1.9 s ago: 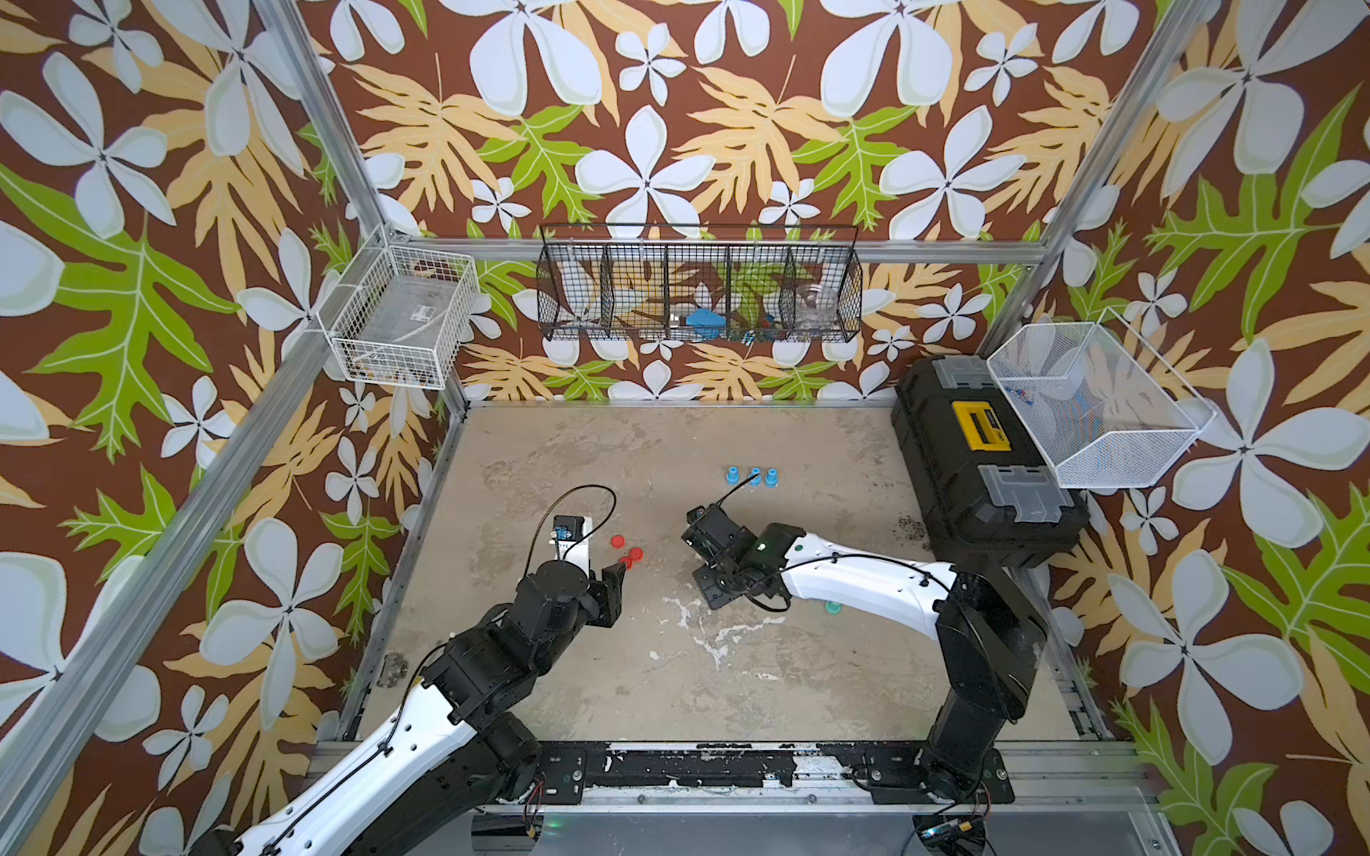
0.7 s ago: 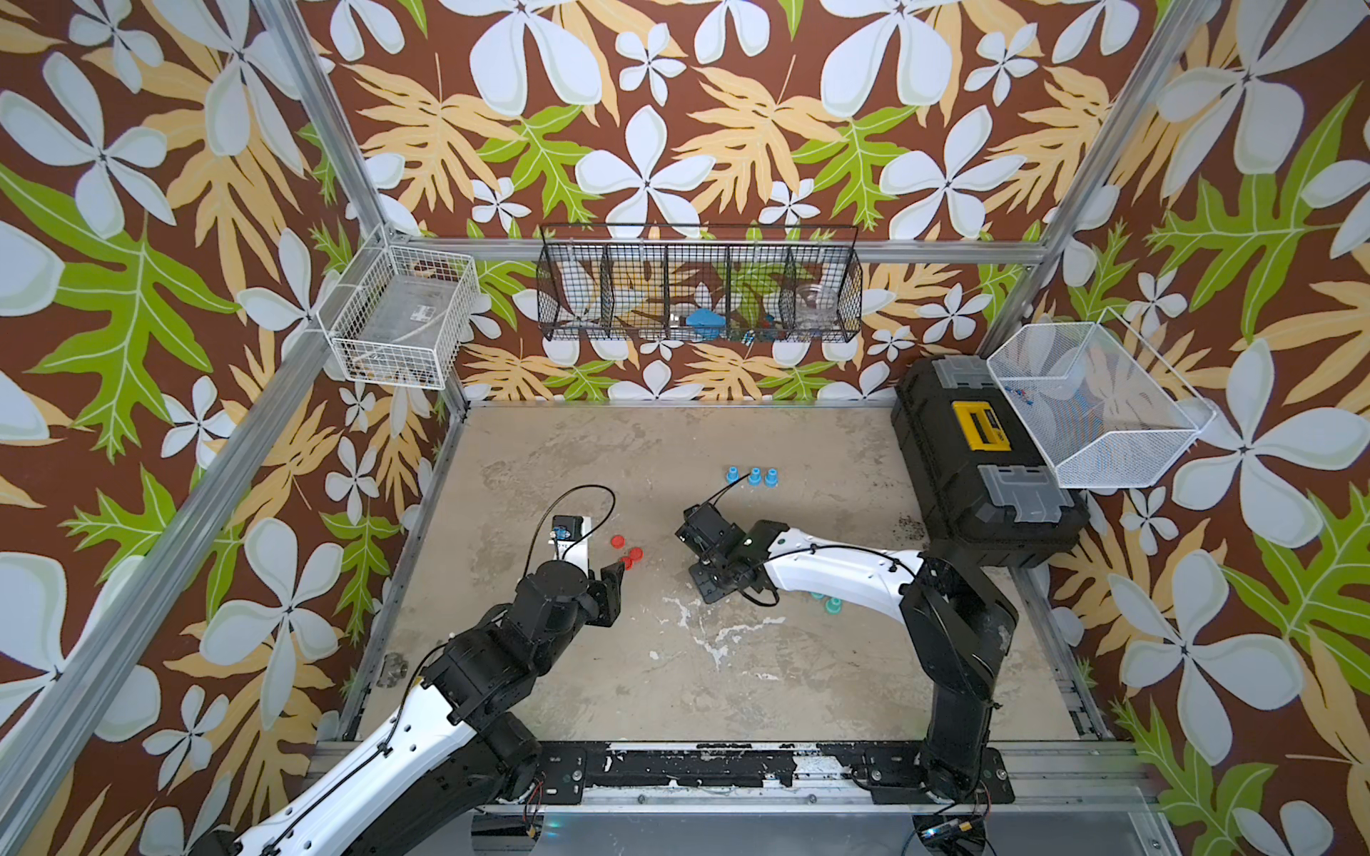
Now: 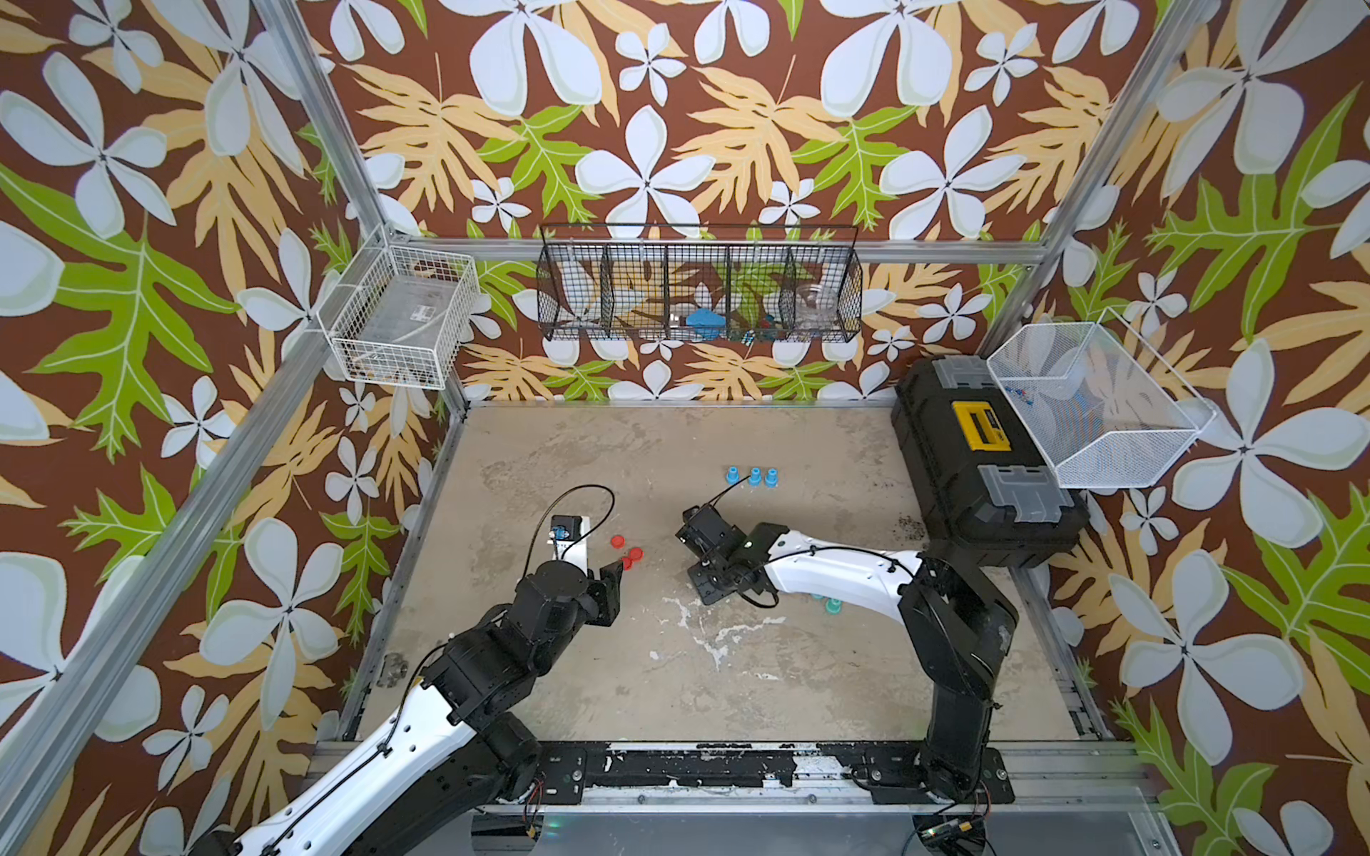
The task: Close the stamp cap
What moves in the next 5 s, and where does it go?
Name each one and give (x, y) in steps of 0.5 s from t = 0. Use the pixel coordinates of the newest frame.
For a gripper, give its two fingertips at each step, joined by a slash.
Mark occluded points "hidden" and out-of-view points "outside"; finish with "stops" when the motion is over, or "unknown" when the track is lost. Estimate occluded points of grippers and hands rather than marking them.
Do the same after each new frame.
robot's left gripper: (588, 562)/(621, 565) (588, 562)/(621, 565) (587, 562)/(621, 564) (588, 562)/(621, 564) (588, 562)/(621, 564) (588, 562)/(621, 565) (588, 562)/(621, 565) (592, 565)/(625, 567) (617, 564)/(647, 561) (629, 553)/(659, 549) (637, 550)/(664, 546)
robot's right gripper: (708, 579)/(714, 576) (709, 583)/(716, 580) (711, 576)/(717, 573) (774, 524)/(781, 522) (788, 493)/(795, 493) (787, 477)/(794, 476) (783, 475)/(798, 473) (790, 487)/(810, 484) (816, 559)/(840, 554) (826, 576)/(850, 571) (825, 576)/(848, 572)

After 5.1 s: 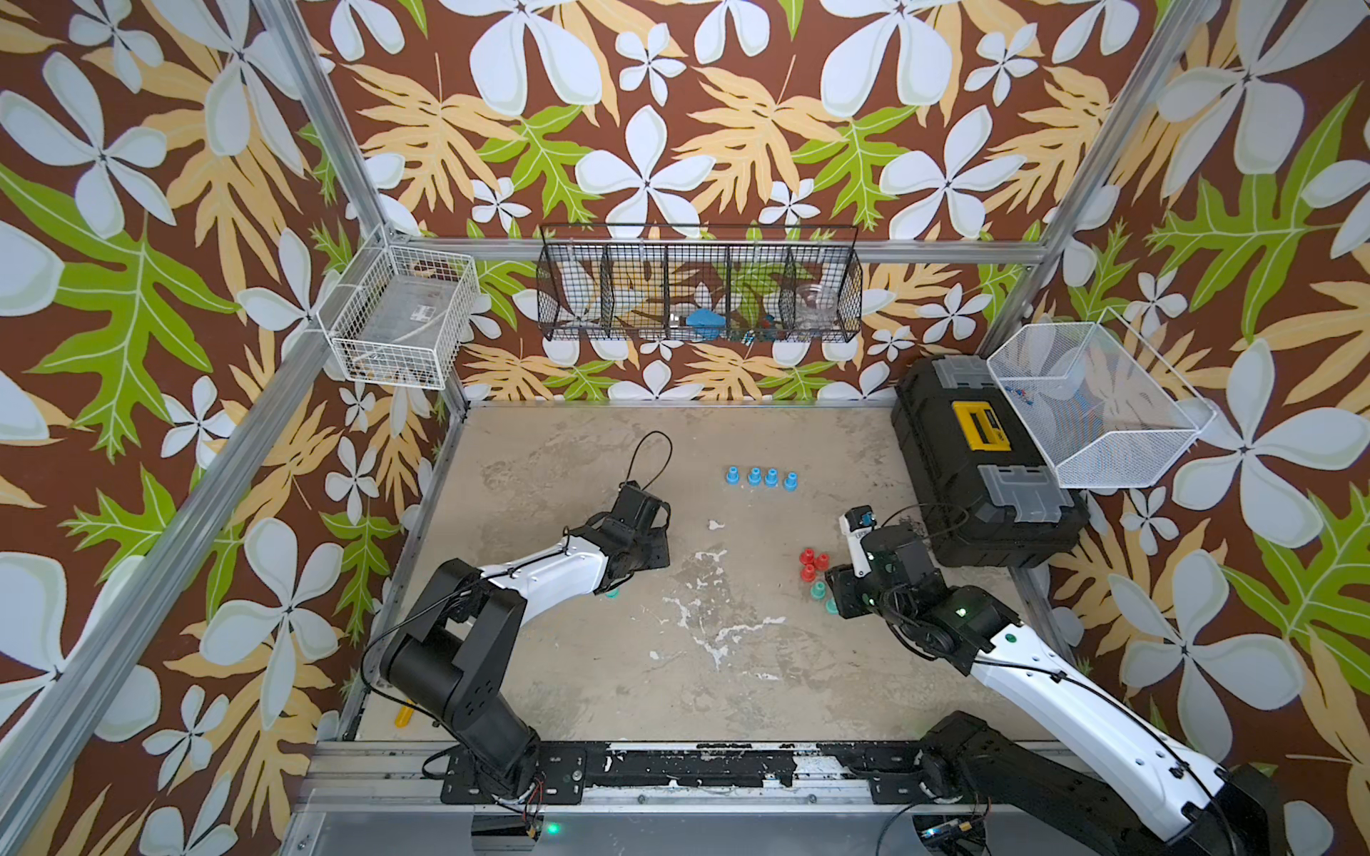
robot's left gripper: (638, 550)/(665, 546) (640, 548)/(666, 544) (638, 553)/(663, 548) (672, 559)/(697, 557) (716, 571)/(741, 571) (710, 563)/(739, 563) (660, 540)/(692, 541) (593, 563)/(628, 564) stops
robot's right gripper: (825, 576)/(847, 572) (825, 574)/(846, 569) (825, 574)/(846, 570) (826, 573)/(846, 570) (826, 573)/(847, 569) (827, 572)/(848, 569) (825, 574)/(846, 571) (806, 557)/(827, 553) (800, 557)/(819, 552) stops

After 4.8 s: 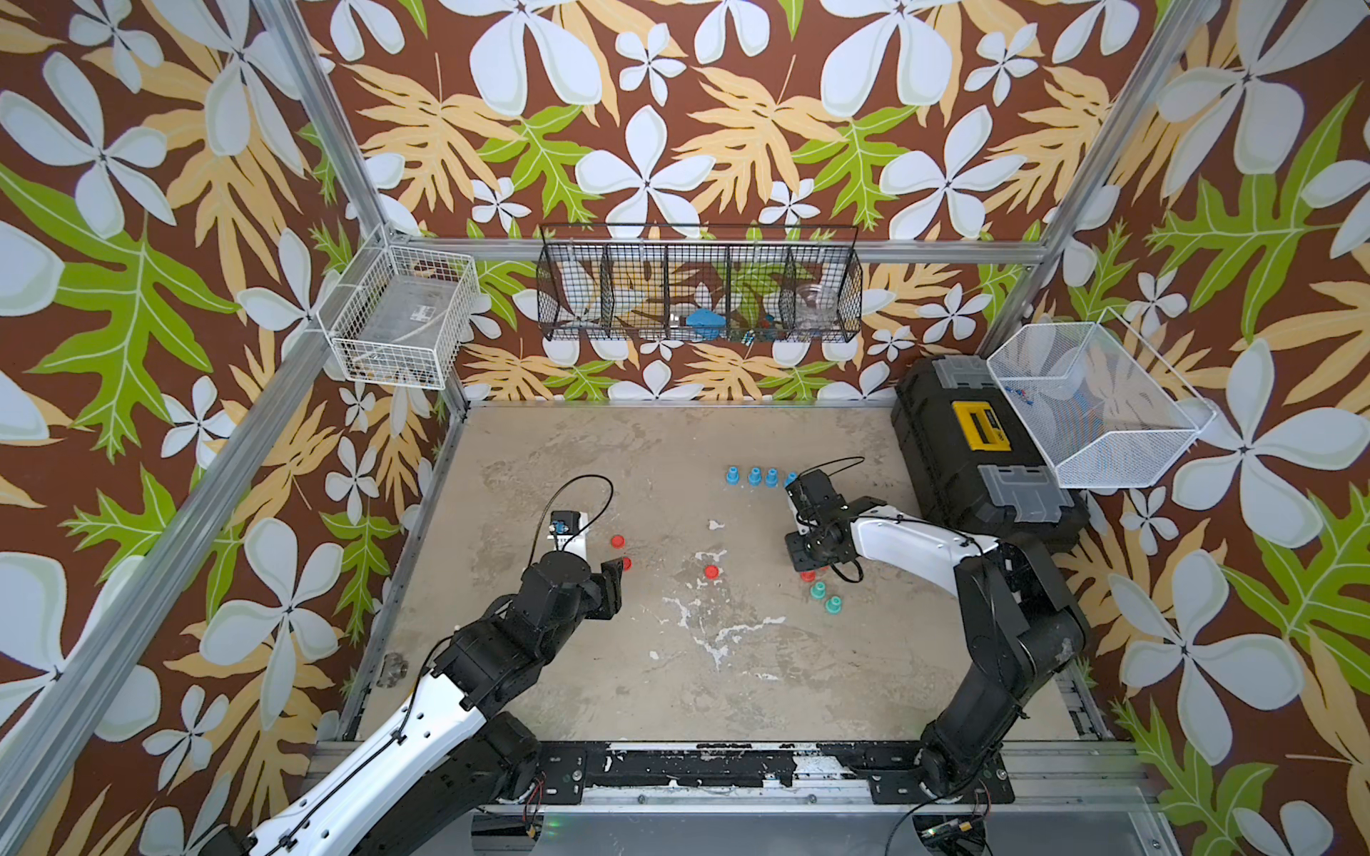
robot's right gripper: (800, 556)/(813, 553) (781, 541)/(789, 539) (716, 566)/(723, 562) (708, 569)/(715, 566) (705, 566)/(712, 563) (707, 566)/(714, 562) (708, 568)/(714, 565) (736, 543)/(742, 540) (784, 506)/(791, 505) (793, 490)/(800, 489) (798, 490)/(805, 489)

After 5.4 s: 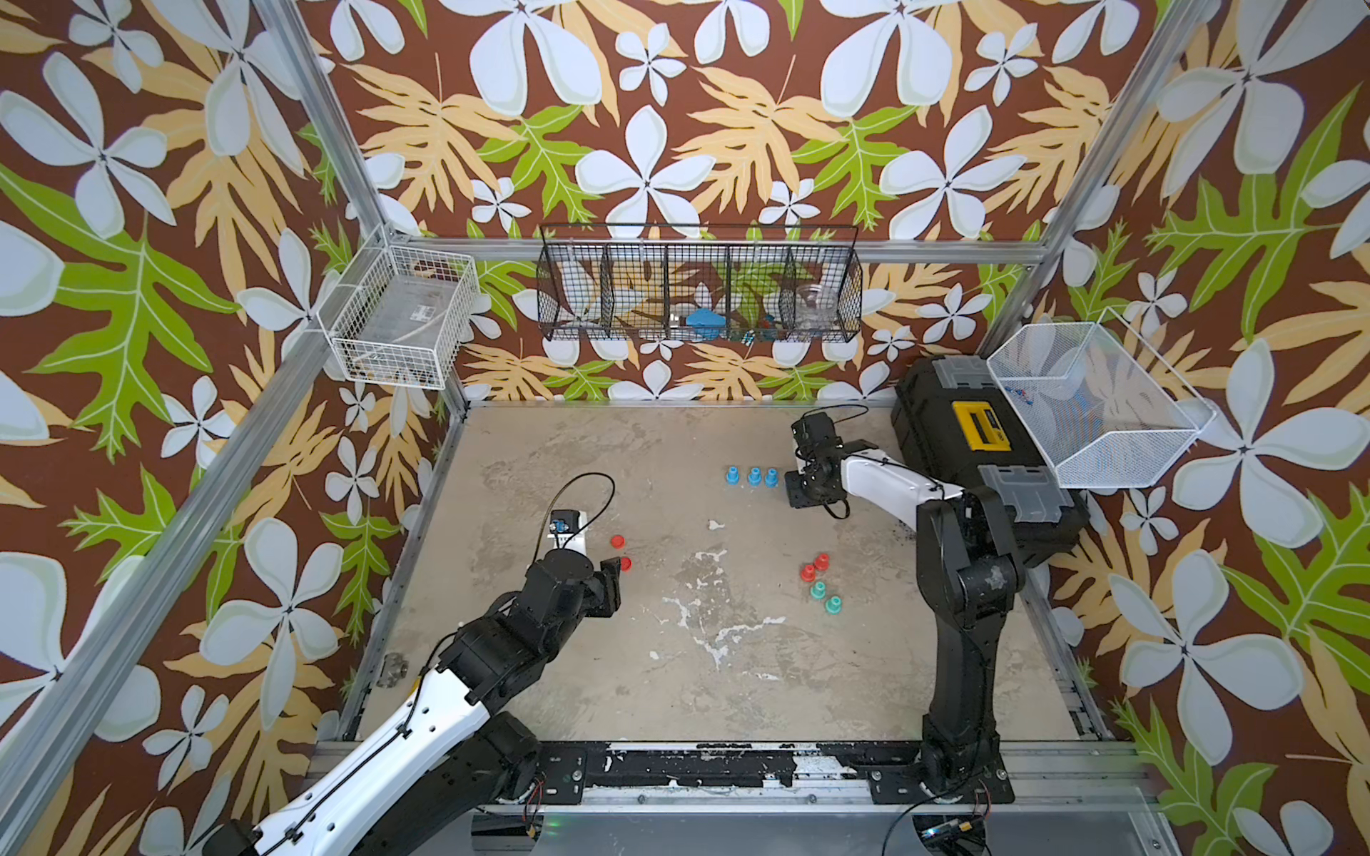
red stamp cap: (616, 541) (616, 541) hidden hidden hidden hidden hidden hidden hidden (702, 565) (702, 565)
robot's left gripper: (582, 562)/(619, 562) (598, 560)/(633, 556) (616, 544)/(646, 536) (624, 540)/(652, 533) (618, 541)/(646, 533) (621, 542)/(647, 535) (671, 556)/(698, 555) (696, 569)/(724, 571) (690, 562)/(719, 564) (635, 542)/(668, 543) (598, 550)/(632, 551)
robot's right gripper: (796, 497)/(812, 495) (795, 497)/(820, 493) (812, 547)/(838, 542) (820, 568)/(845, 563) (819, 569)/(844, 565) (819, 569)/(843, 565) (819, 568)/(843, 564) (820, 566)/(844, 562) (821, 565)/(844, 562) (818, 565)/(839, 562) (813, 557)/(833, 554)

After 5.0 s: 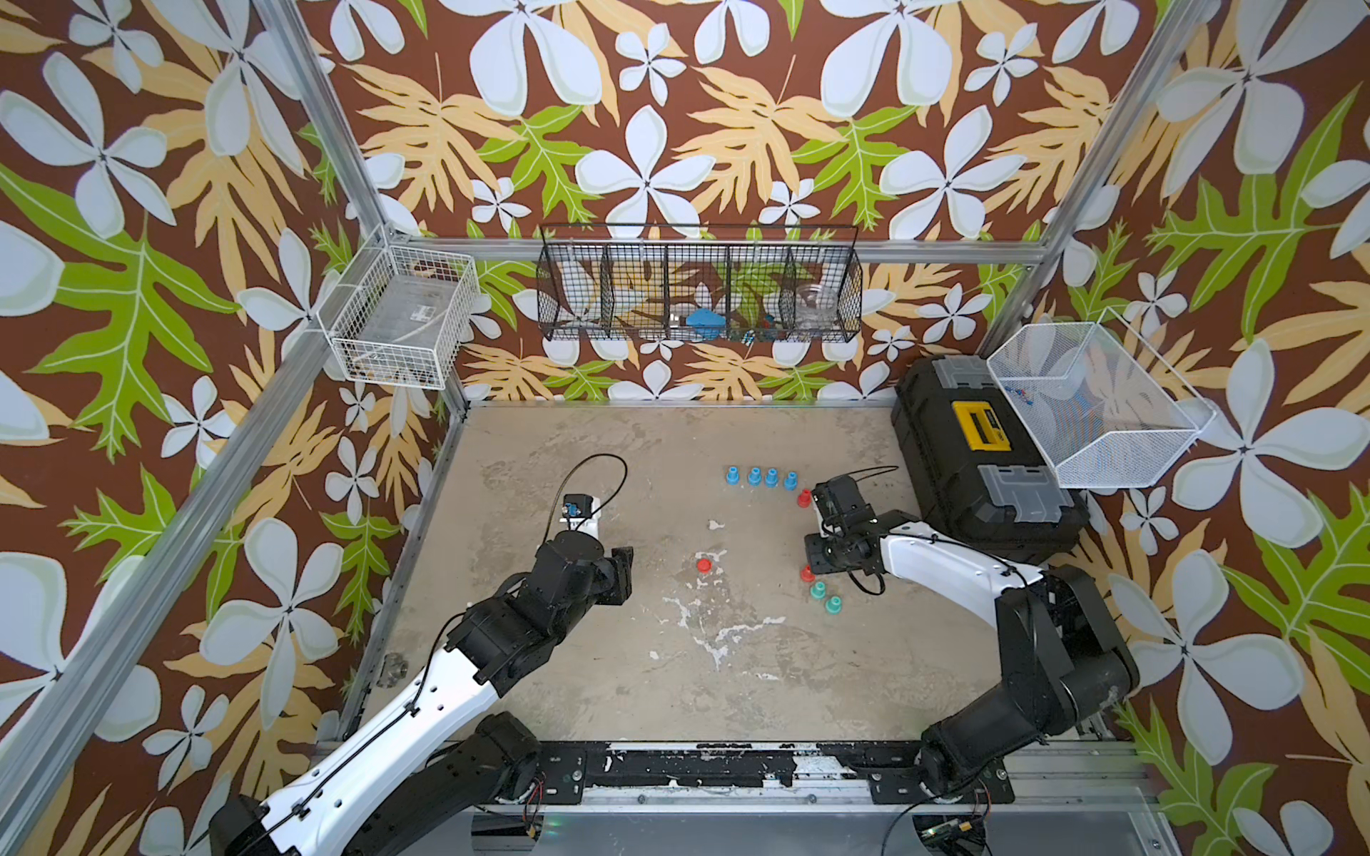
robot's right gripper: (813, 557)/(832, 555) (814, 560)/(827, 558) (813, 536)/(820, 535) (728, 546)/(735, 543) (704, 559)/(710, 556) (699, 561)/(705, 558) (700, 557)/(707, 554) (701, 559)/(707, 556) (699, 561)/(706, 557) (699, 563)/(706, 560) (721, 543)/(727, 541)

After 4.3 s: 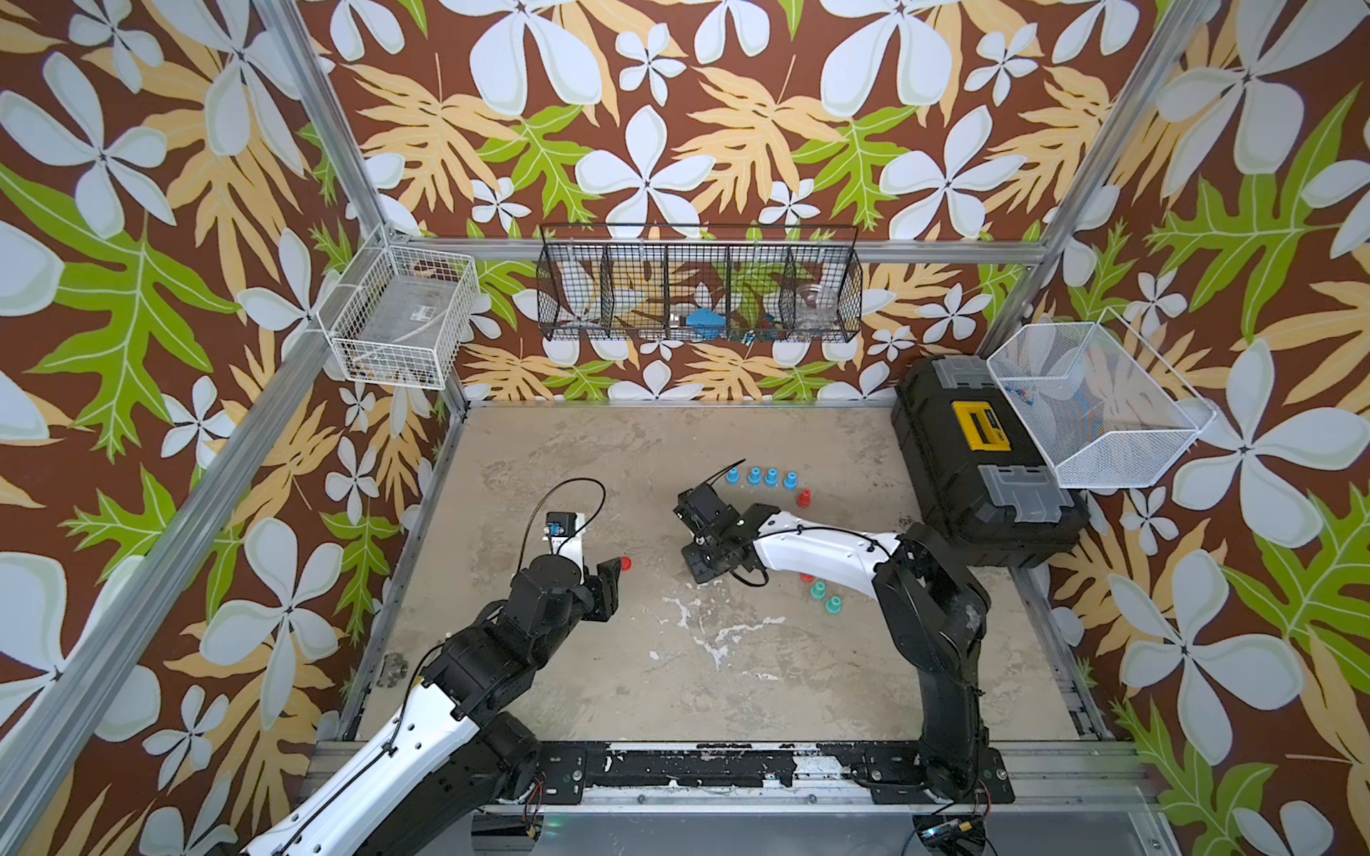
robot's left gripper: (584, 560)/(619, 562) (584, 560)/(619, 562) (584, 560)/(619, 562) (584, 560)/(619, 562) (584, 560)/(619, 562) (587, 563)/(622, 565) (619, 557)/(651, 556) (622, 565)/(652, 560) (627, 559)/(655, 553) (626, 567)/(652, 561) (646, 569)/(672, 565)
robot's right gripper: (699, 562)/(706, 559) (699, 557)/(706, 554) (758, 527)/(764, 525) (767, 498)/(773, 497) (763, 496)/(778, 494) (764, 498)/(785, 493) (803, 545)/(828, 538) (822, 576)/(847, 570) stops

